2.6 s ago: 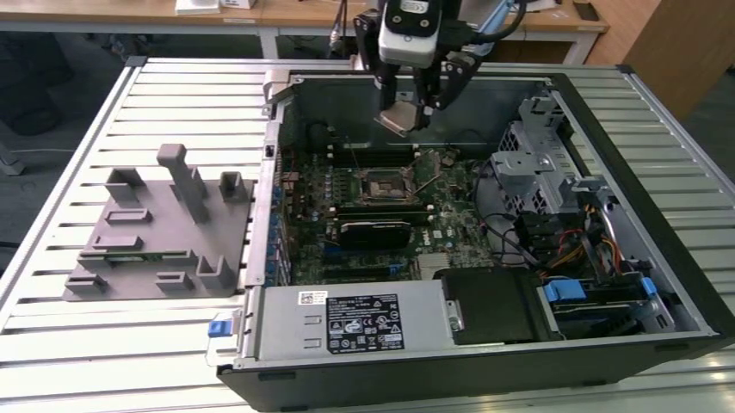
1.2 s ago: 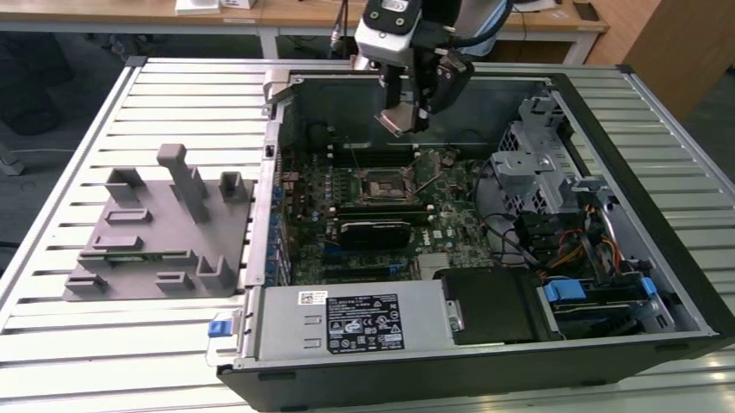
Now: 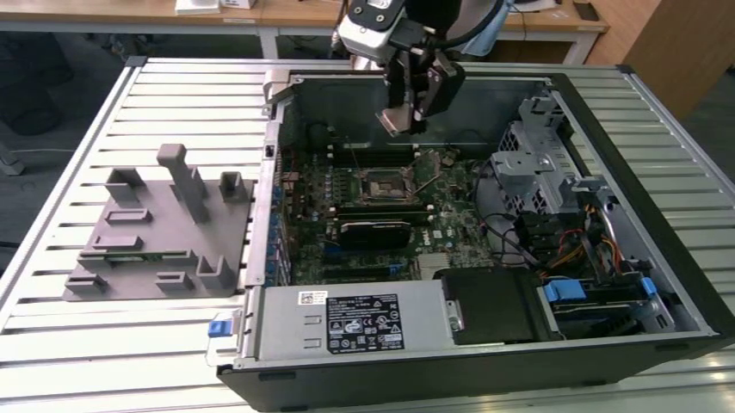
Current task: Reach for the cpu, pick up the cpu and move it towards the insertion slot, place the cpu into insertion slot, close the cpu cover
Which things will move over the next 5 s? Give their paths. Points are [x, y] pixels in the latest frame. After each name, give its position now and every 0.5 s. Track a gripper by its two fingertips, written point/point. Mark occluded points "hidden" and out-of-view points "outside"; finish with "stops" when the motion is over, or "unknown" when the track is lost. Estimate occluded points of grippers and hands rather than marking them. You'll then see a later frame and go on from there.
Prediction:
square silver CPU: [399, 119] [398, 119] [397, 120] [397, 121] [397, 121] [397, 123] [397, 124] [397, 126] [396, 127] [396, 131] [395, 134]
gripper: [415, 131]/[397, 109] [414, 131]/[398, 109] [412, 133]/[399, 110] [411, 135]/[399, 112] [409, 135]/[399, 112] [408, 135]/[398, 112] [406, 136]/[398, 114] [405, 137]/[398, 114] [405, 139]/[397, 117] [404, 144]/[397, 122] [403, 146]/[397, 124]

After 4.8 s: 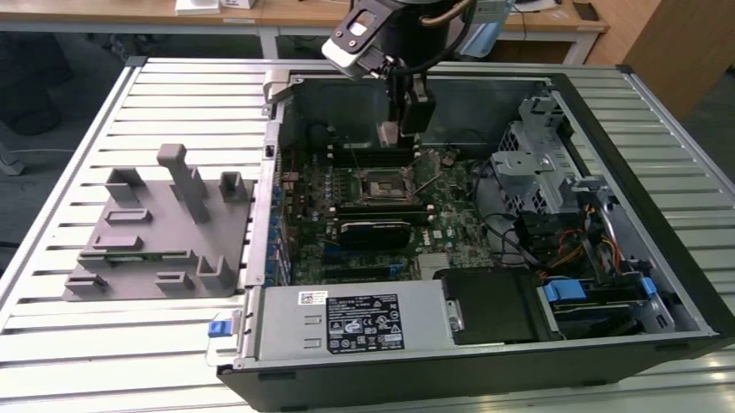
square silver CPU: [395, 133] [395, 136] [395, 139] [395, 142] [394, 145] [394, 147] [393, 150] [393, 152] [392, 154] stops
gripper: [404, 146]/[397, 124] [403, 148]/[396, 126] [403, 151]/[397, 129] [402, 154]/[396, 132] [401, 158]/[396, 136] [401, 161]/[396, 139] [401, 164]/[395, 142] [401, 165]/[395, 143] [400, 167]/[395, 146] stops

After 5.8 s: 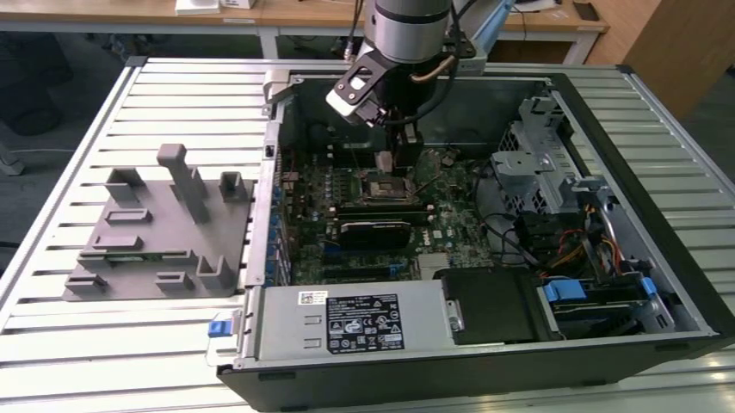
square silver CPU: [390, 161] [390, 163] [389, 166] [389, 168] [389, 169] [388, 171] [388, 172] [388, 173] stops
gripper: [398, 174]/[393, 153] [397, 176]/[392, 155] [396, 179]/[392, 159] [396, 182]/[391, 161] [395, 183]/[391, 162] [395, 184]/[391, 163] [395, 185]/[390, 164] [394, 186]/[390, 165] stops

